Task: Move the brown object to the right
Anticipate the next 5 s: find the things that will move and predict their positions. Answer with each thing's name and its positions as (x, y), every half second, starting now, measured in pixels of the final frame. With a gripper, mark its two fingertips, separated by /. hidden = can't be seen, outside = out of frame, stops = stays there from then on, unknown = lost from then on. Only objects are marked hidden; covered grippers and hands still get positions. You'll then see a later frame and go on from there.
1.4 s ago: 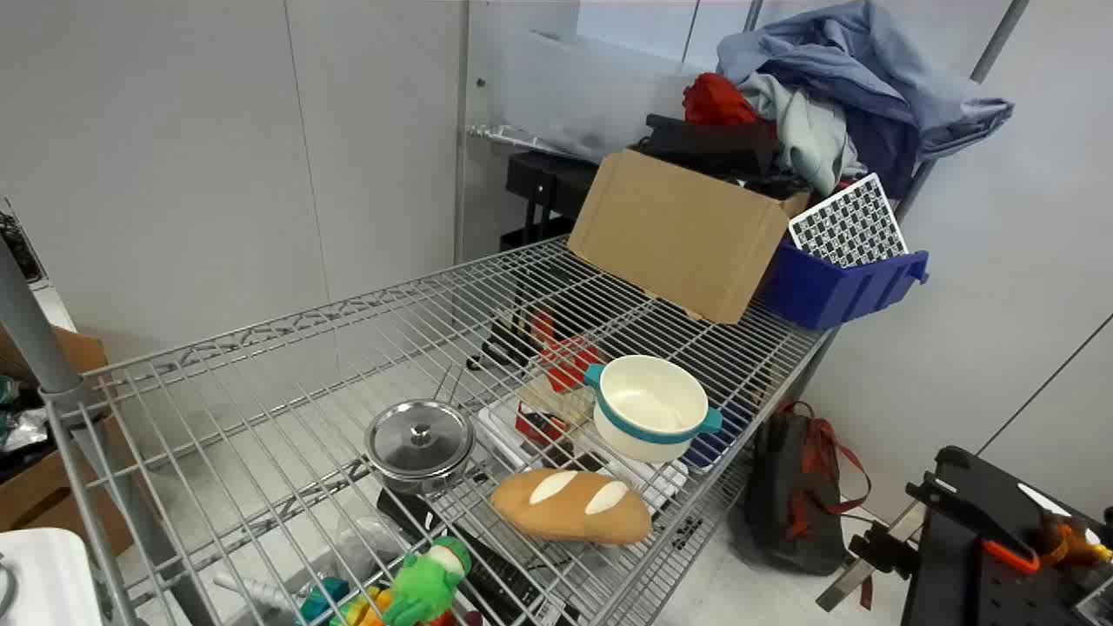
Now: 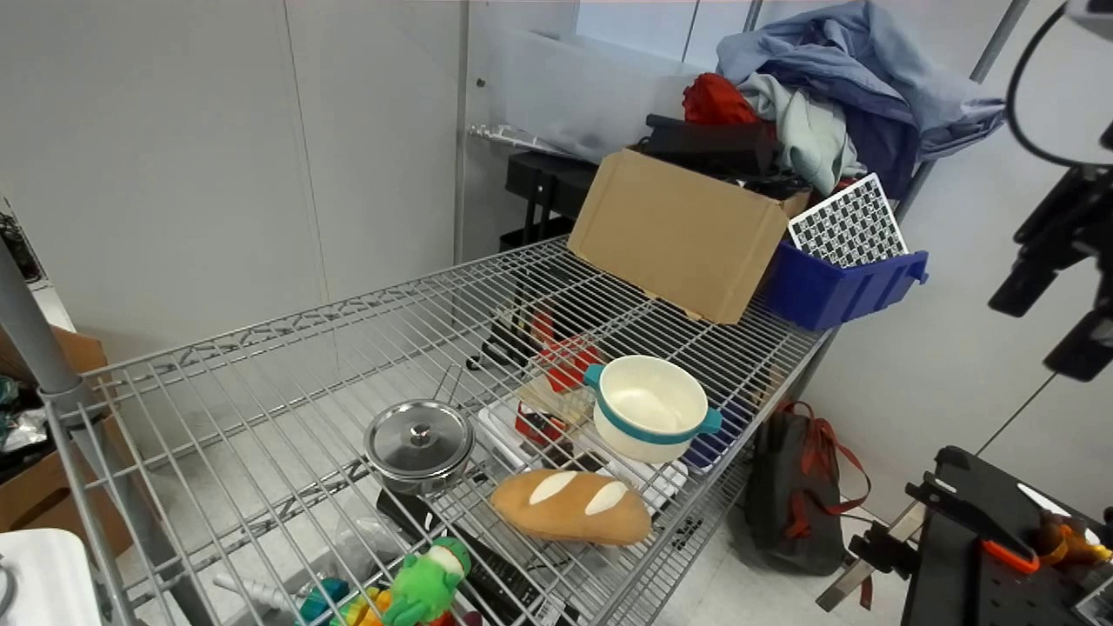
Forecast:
brown toy bread loaf: (570, 506) (570, 506) (568, 505) (552, 498) (559, 462) (566, 426) (635, 371) (736, 307) (766, 290) (735, 314) (704, 336)
gripper: (1004, 313)/(1061, 372) (795, 377)/(828, 467) (658, 415)/(666, 494) (571, 453)/(569, 534) (553, 477)/(551, 524) (563, 462)/(563, 474) (663, 270)/(661, 276) (778, 245)/(775, 249) (763, 311)/(760, 315) (712, 327)/(709, 330) (707, 332)/(695, 345)

